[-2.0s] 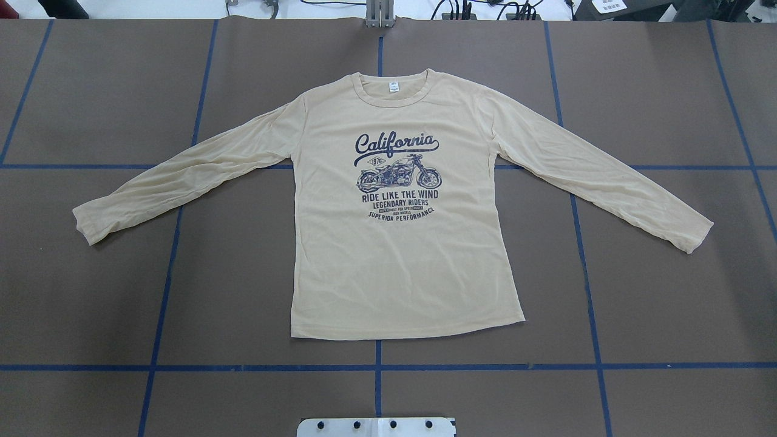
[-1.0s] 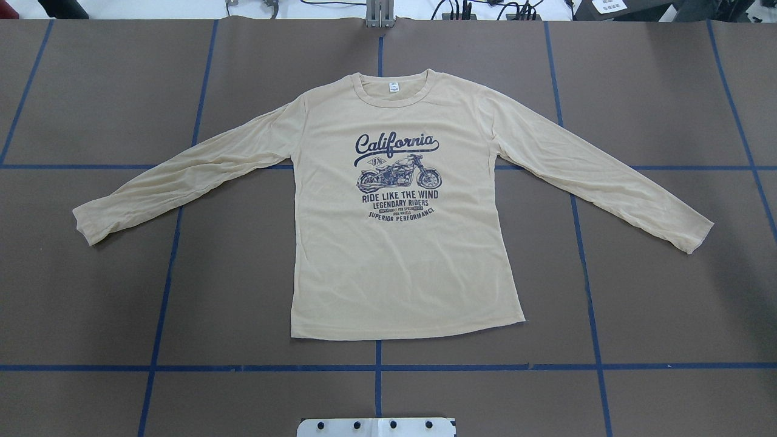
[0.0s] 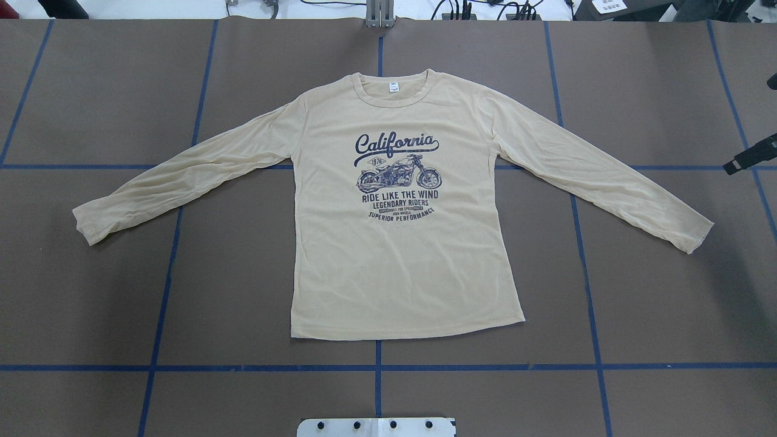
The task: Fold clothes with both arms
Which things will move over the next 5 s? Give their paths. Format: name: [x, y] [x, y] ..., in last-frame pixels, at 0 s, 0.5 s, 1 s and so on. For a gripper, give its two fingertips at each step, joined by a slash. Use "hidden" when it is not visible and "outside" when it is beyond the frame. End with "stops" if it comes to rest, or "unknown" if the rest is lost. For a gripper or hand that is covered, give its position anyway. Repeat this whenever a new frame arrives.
cream long-sleeve shirt: [399, 198] [399, 198] [399, 198] [399, 198] [399, 198] [399, 198] [399, 198] [399, 197] [394, 196] [385, 195] [377, 193]
robot's right gripper: [729, 170]/[761, 155] [687, 193]/[719, 178] [696, 215]/[728, 201] [694, 229]/[723, 215] [696, 231]/[717, 221] [697, 231]/[715, 223] [702, 225]/[703, 224] [686, 211]/[686, 211] [625, 164]/[626, 164] [533, 95]/[534, 95] [447, 40]/[448, 40]

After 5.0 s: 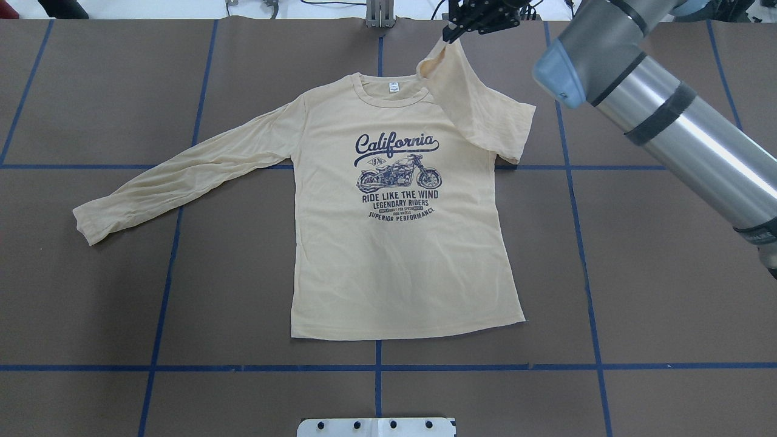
robot's left gripper: outside outside outside outside outside outside outside outside/[13, 131] [54, 170]/[95, 164] [65, 204]/[107, 197] [61, 212]/[101, 204]
robot's right gripper: [442, 39]/[443, 40] [367, 55]/[368, 55] [349, 75]/[350, 75] [335, 97]/[336, 97] [316, 92]/[329, 93] [301, 86]/[342, 90] [319, 92]/[365, 97] [373, 108]/[418, 109] [453, 118]/[500, 111] [521, 129]/[570, 118] [535, 134]/[583, 124]

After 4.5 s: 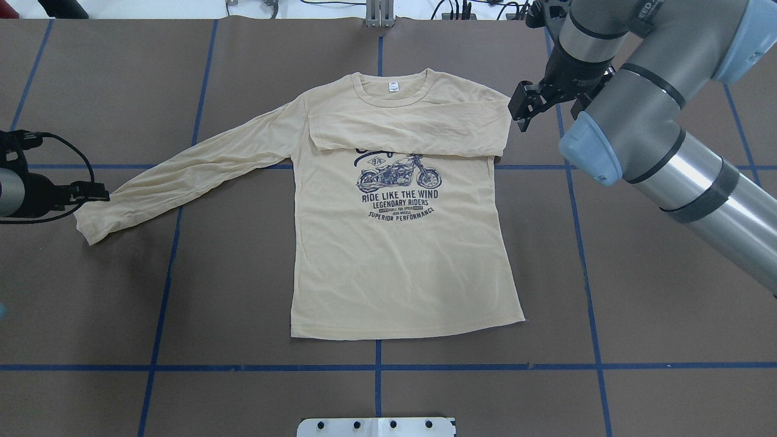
cream long-sleeve shirt: [374, 199] [374, 199] [374, 199] [374, 199] [374, 199] [375, 199] [377, 199] [379, 199] [391, 199] [400, 201] [402, 203]
robot's left gripper: [65, 204]/[107, 196] [61, 211]/[101, 204] [66, 214]/[101, 208] [69, 214]/[100, 209] [78, 213]/[94, 210] [88, 210]/[88, 210] [105, 207]/[105, 207] [150, 174]/[150, 174] [237, 102]/[238, 102] [354, 49]/[354, 49] [417, 76]/[418, 76]
robot's right gripper: [520, 128]/[569, 117] [535, 134]/[583, 124] [543, 138]/[592, 128] [547, 137]/[596, 127] [548, 136]/[597, 126] [550, 134]/[600, 125] [569, 132]/[618, 122] [599, 134]/[647, 121] [644, 146]/[691, 130] [677, 160]/[725, 144] [683, 162]/[731, 147]

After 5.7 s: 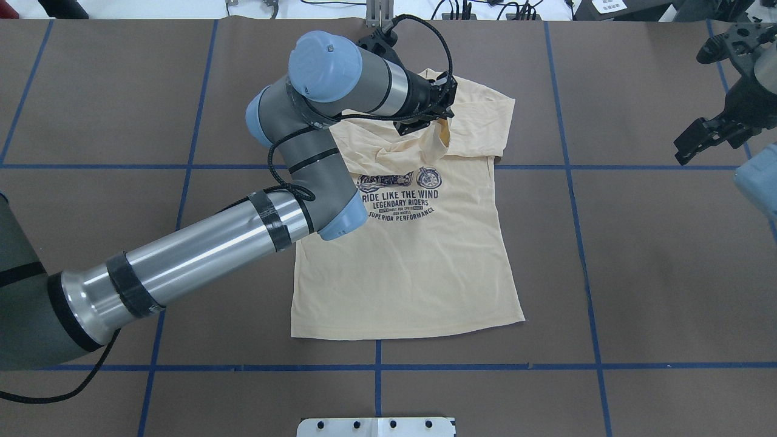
robot's left gripper: [445, 110]/[445, 109] [469, 136]/[469, 136] [474, 149]/[497, 131] [431, 162]/[466, 135] [371, 178]/[411, 153] [328, 193]/[370, 171] stops
robot's right gripper: [681, 161]/[729, 145] [681, 161]/[729, 145] [670, 164]/[717, 150] [654, 168]/[698, 158] [594, 193]/[640, 184] [517, 258]/[563, 251] [495, 294]/[540, 290] [494, 306]/[539, 302] [495, 315]/[535, 311] [496, 319]/[533, 315] [499, 321]/[532, 318]

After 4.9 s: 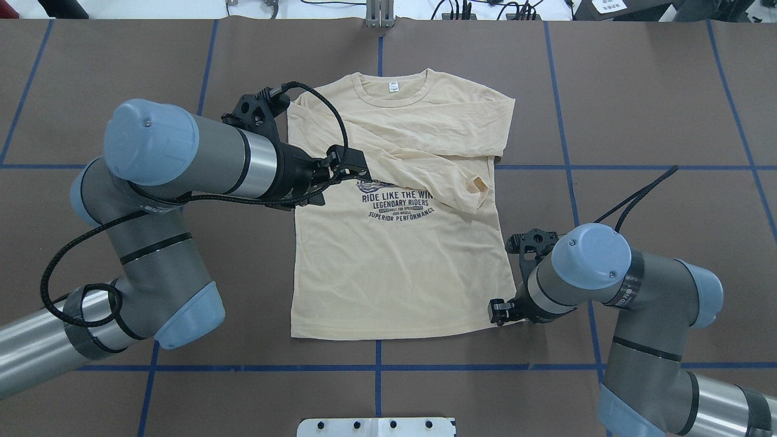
robot's left gripper: [325, 197]/[367, 176] [325, 197]/[367, 176] [322, 199]/[364, 178] [319, 201]/[361, 180] [307, 225]/[348, 205] [298, 284]/[341, 269] [283, 307]/[328, 293] [284, 329]/[326, 317] [291, 330]/[319, 322] [292, 330]/[317, 324] [295, 333]/[315, 327]
robot's right gripper: [499, 321]/[532, 317] [502, 323]/[527, 321] [507, 323]/[518, 323] [509, 323]/[510, 323] [502, 320]/[503, 320] [496, 311]/[497, 311] [495, 308]/[496, 308] [495, 306]/[496, 306] [496, 304]/[497, 304] stops

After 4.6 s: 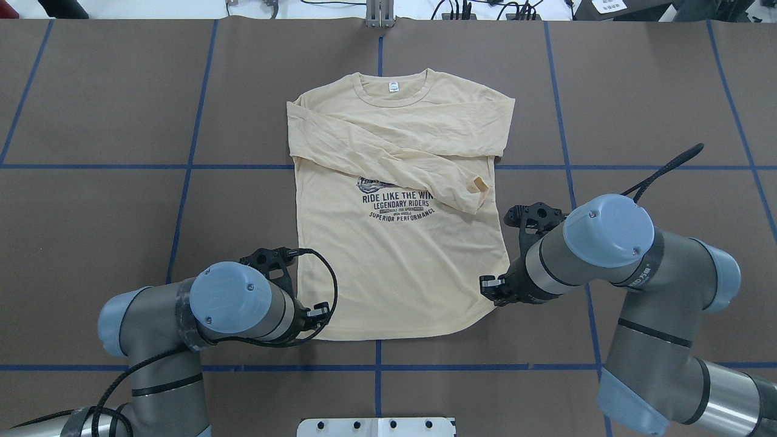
cream long-sleeve shirt: [402, 203] [402, 203] [401, 212] [400, 223] [398, 233] [399, 234] [399, 219] [397, 192] [397, 181] [395, 174] [396, 170]
robot's left gripper: [292, 331]/[317, 324] [298, 333]/[313, 329] [307, 335]/[308, 335] [303, 337]/[303, 336] [300, 364]/[301, 363] [304, 377]/[305, 377] [290, 311]/[291, 311] [259, 226]/[260, 226] [270, 175]/[271, 175] [269, 141]/[270, 141] [290, 130]/[290, 130]
robot's right gripper: [497, 301]/[498, 301] [498, 299]/[499, 299] [499, 296]/[500, 296] [504, 311]/[505, 311] [508, 349]/[509, 349] [511, 353]/[512, 353] [511, 282]/[511, 283] [503, 201]/[504, 201] [508, 153]/[509, 154] [492, 124]/[493, 124] [486, 116]/[487, 117]

